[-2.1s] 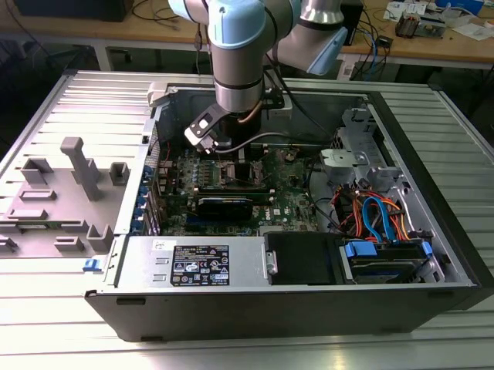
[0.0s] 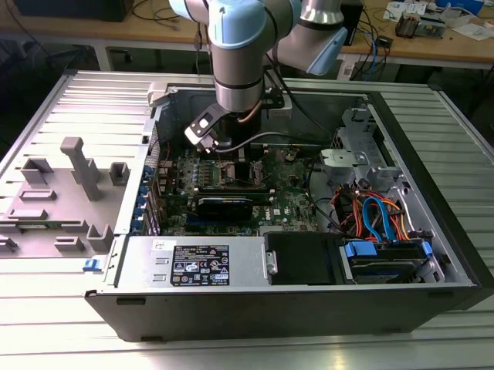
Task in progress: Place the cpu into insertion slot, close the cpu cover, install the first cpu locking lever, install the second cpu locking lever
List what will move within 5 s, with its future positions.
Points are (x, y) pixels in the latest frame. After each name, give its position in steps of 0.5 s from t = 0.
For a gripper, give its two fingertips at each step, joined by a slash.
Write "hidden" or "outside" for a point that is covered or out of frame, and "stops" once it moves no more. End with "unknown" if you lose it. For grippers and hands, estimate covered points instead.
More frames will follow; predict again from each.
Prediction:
gripper: (242, 183)/(241, 165) (242, 182)/(241, 164) (242, 183)/(241, 166) (242, 184)/(241, 166) (243, 185)/(241, 165) (243, 184)/(241, 164) (243, 182)/(242, 162) (243, 179)/(242, 166) (243, 172)/(242, 169) stops

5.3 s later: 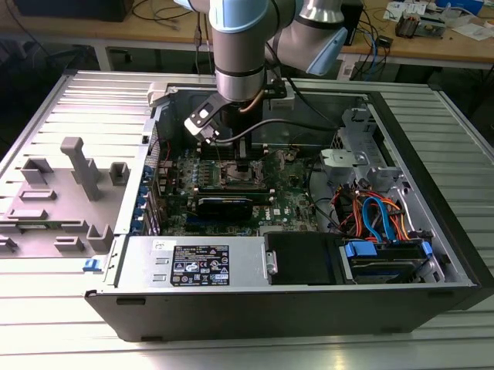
gripper: (243, 170)/(243, 170) (243, 170)/(243, 170) (243, 170)/(243, 170) (243, 167)/(243, 167) (243, 163)/(242, 163) (241, 159)/(241, 158) stops

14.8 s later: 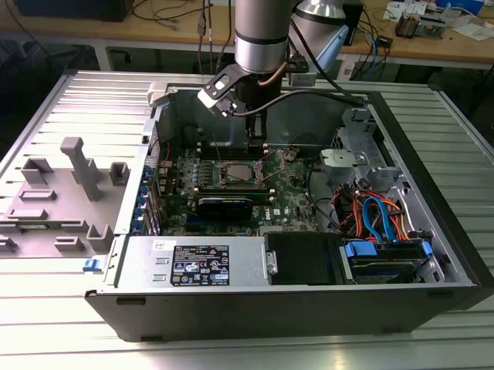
gripper: (253, 152)/(253, 152) (255, 152)/(255, 152) (257, 153)/(257, 152) (259, 153)/(259, 152) (259, 153)/(259, 152) (261, 153)/(261, 152) (262, 153)/(262, 152) (262, 152)/(262, 152) (262, 151)/(262, 151) (266, 151)/(266, 151) (273, 152)/(273, 151)

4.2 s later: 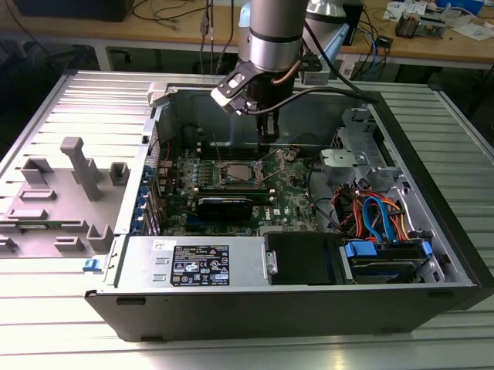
gripper: (263, 151)/(263, 151) (270, 151)/(269, 151) (274, 152)/(274, 151) (275, 152)/(275, 151) (275, 152)/(275, 151) (276, 152)/(276, 151) (279, 152)/(279, 152) (284, 152)/(284, 152) (292, 153)/(292, 153) (293, 155)/(293, 155) (292, 160)/(292, 160)

